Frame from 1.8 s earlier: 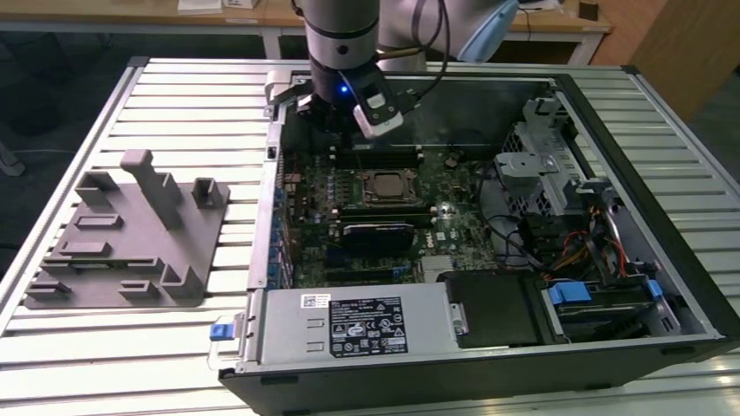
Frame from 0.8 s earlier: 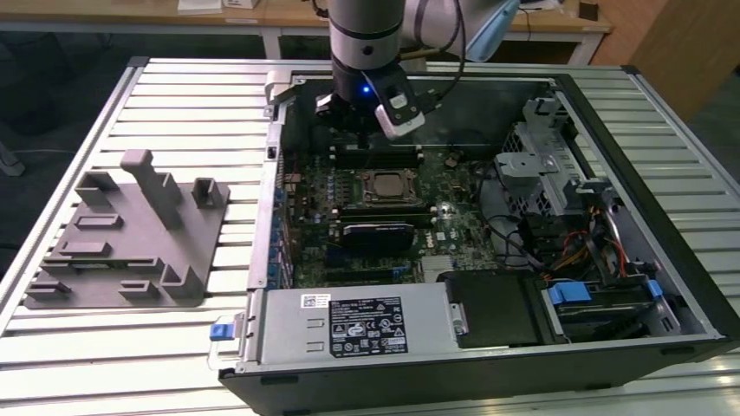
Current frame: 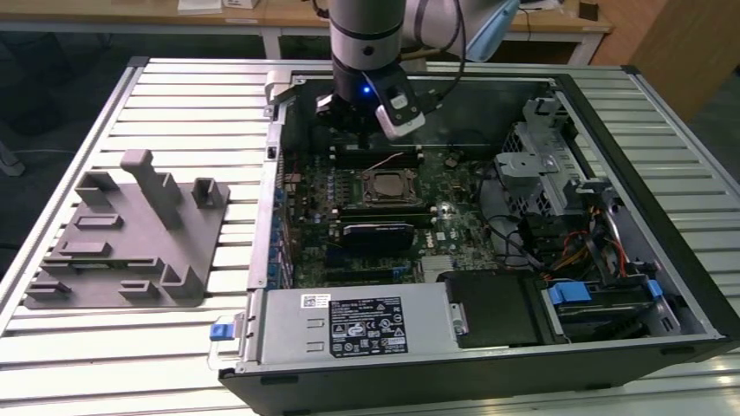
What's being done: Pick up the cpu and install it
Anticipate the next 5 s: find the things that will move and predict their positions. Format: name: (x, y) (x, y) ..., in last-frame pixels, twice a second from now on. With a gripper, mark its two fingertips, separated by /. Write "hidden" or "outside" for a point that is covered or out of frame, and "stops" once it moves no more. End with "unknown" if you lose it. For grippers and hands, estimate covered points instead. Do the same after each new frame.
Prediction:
gripper: (363, 144)/(363, 144) (364, 145)/(363, 145) (365, 147)/(365, 147) (368, 148)/(367, 148) (370, 150)/(370, 150) (372, 151)/(372, 151) (374, 152)/(374, 152) (376, 153)/(376, 153) stops

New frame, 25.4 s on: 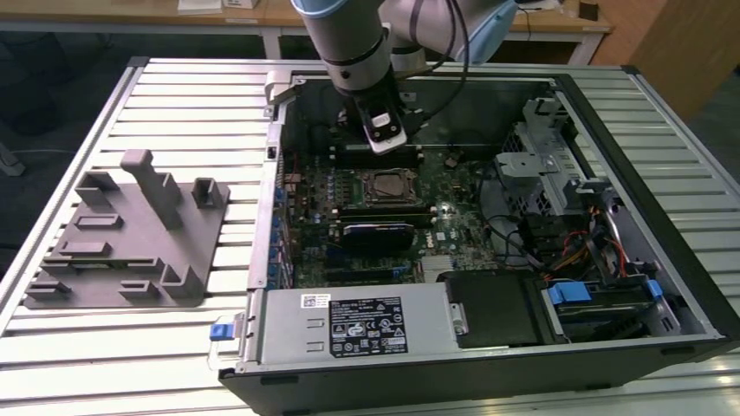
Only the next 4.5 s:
gripper: (391, 152)/(390, 152) (391, 155)/(390, 155) (389, 160)/(389, 160) (390, 163)/(390, 163) (393, 165)/(392, 165) (394, 167)/(394, 167) (394, 170)/(394, 170) (395, 173)/(394, 173) (394, 177)/(393, 176) (390, 179)/(389, 179)

